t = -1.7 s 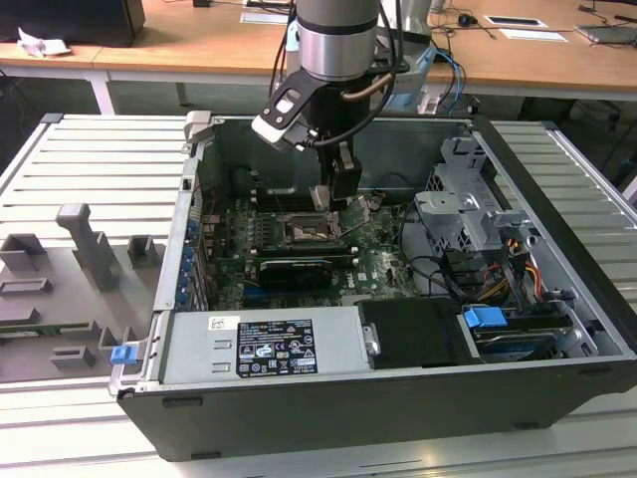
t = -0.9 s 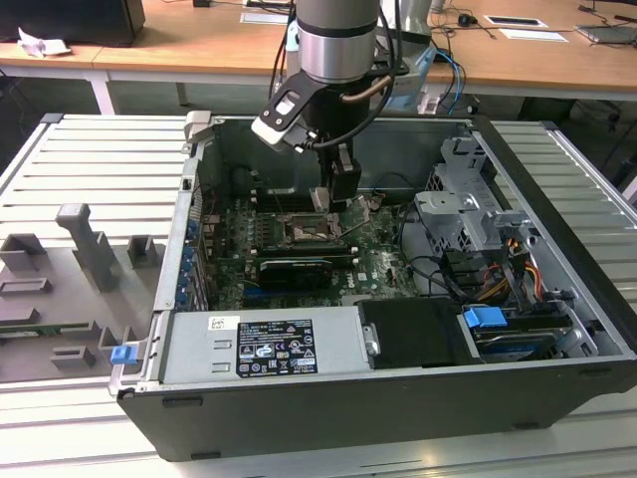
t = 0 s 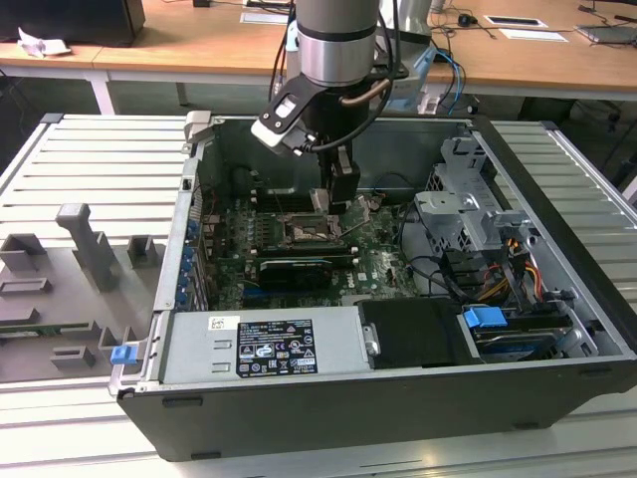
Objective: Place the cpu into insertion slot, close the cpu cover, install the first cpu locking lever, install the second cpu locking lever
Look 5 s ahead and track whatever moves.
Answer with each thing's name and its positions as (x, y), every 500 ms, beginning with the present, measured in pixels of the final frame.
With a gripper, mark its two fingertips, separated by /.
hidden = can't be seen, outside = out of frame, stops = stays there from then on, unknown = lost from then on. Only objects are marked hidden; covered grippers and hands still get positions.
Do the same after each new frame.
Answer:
silver CPU chip: (328, 199) (328, 201) (327, 203) (323, 204) (320, 204) stops
gripper: (336, 217)/(329, 195) (336, 218)/(329, 196) (335, 220)/(329, 198) (327, 222)/(322, 199) (326, 222)/(321, 199) (325, 223)/(320, 200) stops

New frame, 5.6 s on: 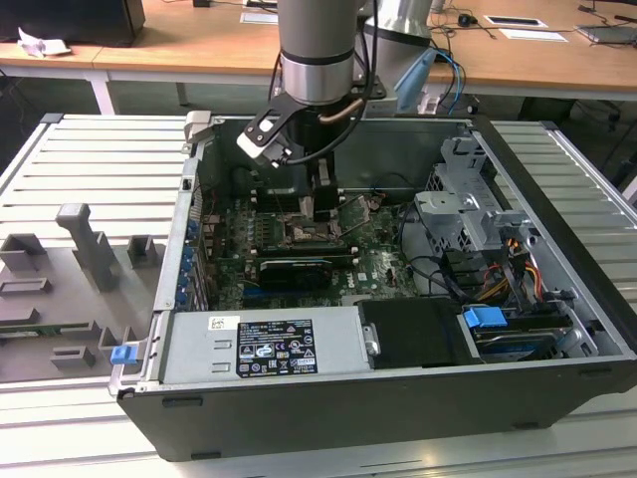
silver CPU chip: (317, 207) (316, 210) (316, 213) (315, 215) (315, 217) (314, 219) (313, 220) (312, 221) (311, 222) stops
gripper: (321, 225)/(317, 203) (320, 228)/(316, 207) (319, 230)/(316, 209) (318, 232)/(315, 211) (318, 234)/(315, 212) (318, 236)/(315, 214) (317, 236)/(314, 215) (315, 234)/(312, 214) (312, 237)/(310, 217) stops

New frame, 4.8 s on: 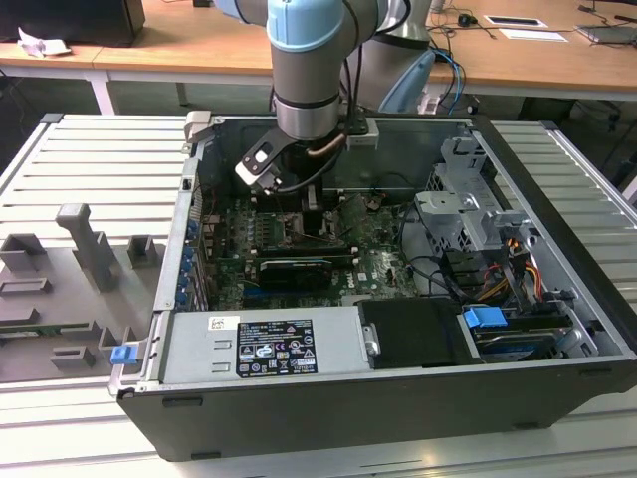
gripper: (311, 241)/(310, 221) (311, 243)/(309, 222) (311, 243)/(309, 223) (311, 244)/(309, 221) (311, 245)/(309, 219) (311, 243)/(309, 217) (311, 240)/(309, 214) (312, 235)/(309, 210) (311, 225)/(311, 219) (311, 221)/(311, 220) (311, 219)/(311, 219)

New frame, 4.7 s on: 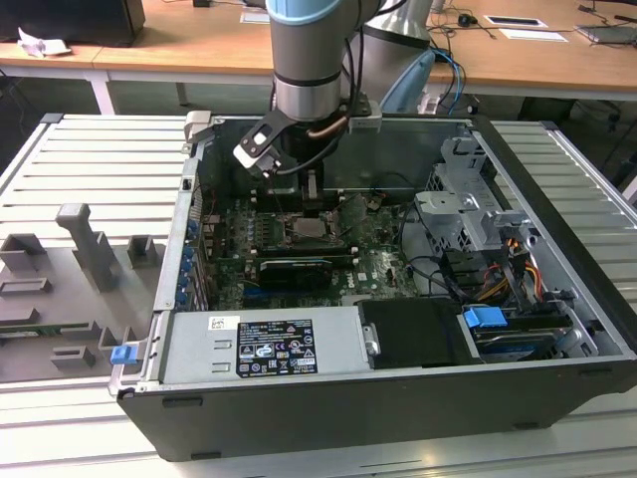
gripper: (311, 220)/(311, 220) (311, 219)/(311, 218) (315, 218)/(315, 217) (318, 215)/(318, 215) (321, 214)/(321, 214) (322, 210)/(322, 210) (322, 207)/(322, 207) (325, 203)/(325, 203) (330, 203)/(330, 203) (337, 203)/(337, 203) (340, 202)/(340, 202)

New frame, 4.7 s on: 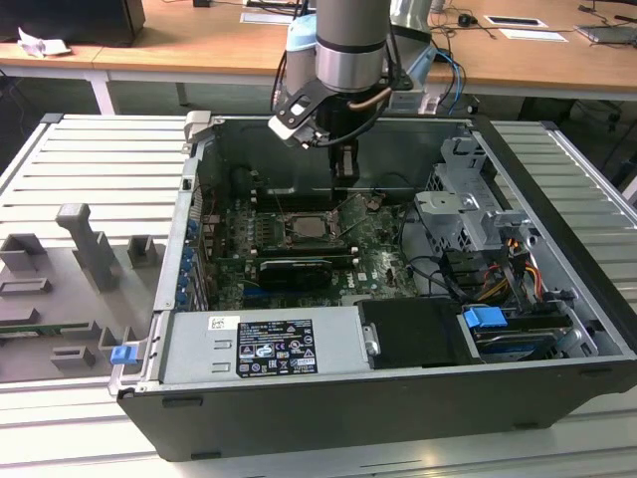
gripper: (338, 202)/(338, 202) (342, 202)/(342, 202) (347, 202)/(347, 202) (352, 202)/(352, 202) (357, 202)/(357, 202) (362, 202)/(362, 201) (365, 202)/(365, 201) (369, 202)/(369, 201) (373, 202)/(373, 202) (378, 206)/(378, 205) (377, 208)/(377, 207)

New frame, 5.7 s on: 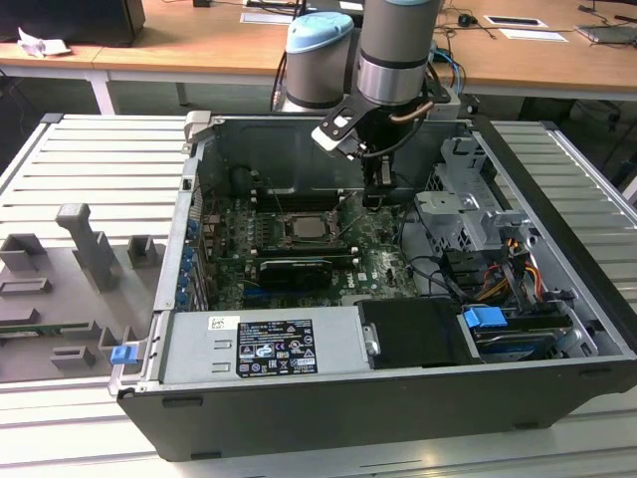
hinged metal CPU cover: (347, 213) (346, 212) (344, 212) (341, 211) (339, 210) (337, 210) (333, 209) (325, 216) (316, 223) (310, 228) (310, 228)
gripper: (371, 209)/(371, 208) (369, 209)/(369, 209) (367, 209)/(366, 209) (364, 209)/(364, 209) (361, 210)/(361, 209) (357, 210)/(357, 210) (352, 210)/(352, 210) (347, 210)/(347, 210) (343, 210)/(343, 210) (337, 211)/(337, 210) (334, 211)/(334, 211)

